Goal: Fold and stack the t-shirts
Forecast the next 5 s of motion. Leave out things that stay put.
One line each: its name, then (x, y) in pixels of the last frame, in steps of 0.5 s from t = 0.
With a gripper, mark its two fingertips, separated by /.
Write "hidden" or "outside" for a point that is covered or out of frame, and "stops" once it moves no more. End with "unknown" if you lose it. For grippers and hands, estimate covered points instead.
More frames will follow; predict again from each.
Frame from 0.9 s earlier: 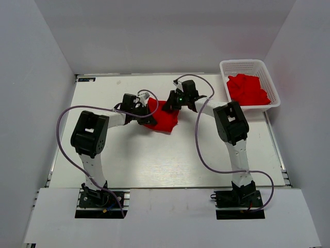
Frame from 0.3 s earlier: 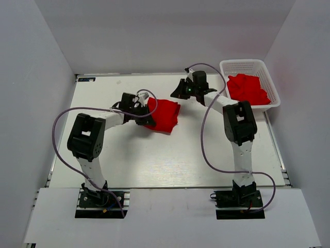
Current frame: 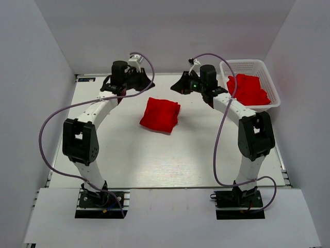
folded red t-shirt: (161, 115) (161, 115) (161, 115) (161, 115) (161, 115) (161, 115) (160, 114) (157, 112) (123, 90) (107, 87) (96, 88)
robot's left gripper: (154, 85)/(154, 85) (155, 107)/(155, 107) (150, 108)/(150, 108) (140, 94)/(151, 97) (140, 111)/(151, 111) (143, 113)/(153, 113) (150, 114)/(151, 114) (147, 111)/(148, 111) (115, 84)/(116, 84) (91, 90)/(92, 89) (80, 86)/(81, 86)
robot's right gripper: (171, 88)/(171, 88) (171, 114)/(171, 114) (172, 115)/(172, 115) (174, 101)/(184, 99) (180, 116)/(192, 114) (183, 118)/(195, 116) (186, 117)/(199, 116) (189, 118)/(203, 117) (190, 120)/(203, 119) (186, 118)/(199, 117) (183, 122)/(195, 121)

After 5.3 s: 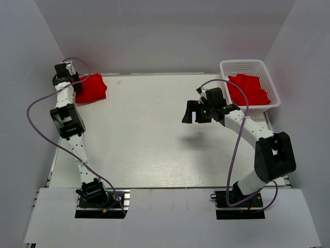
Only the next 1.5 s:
robot's left gripper: (76, 90)/(81, 88) (63, 80)/(78, 76) (79, 97)/(97, 96) (96, 121)/(113, 123)
robot's right gripper: (183, 121)/(195, 120) (186, 113)/(199, 112) (203, 114)/(219, 113) (211, 133)/(226, 134)

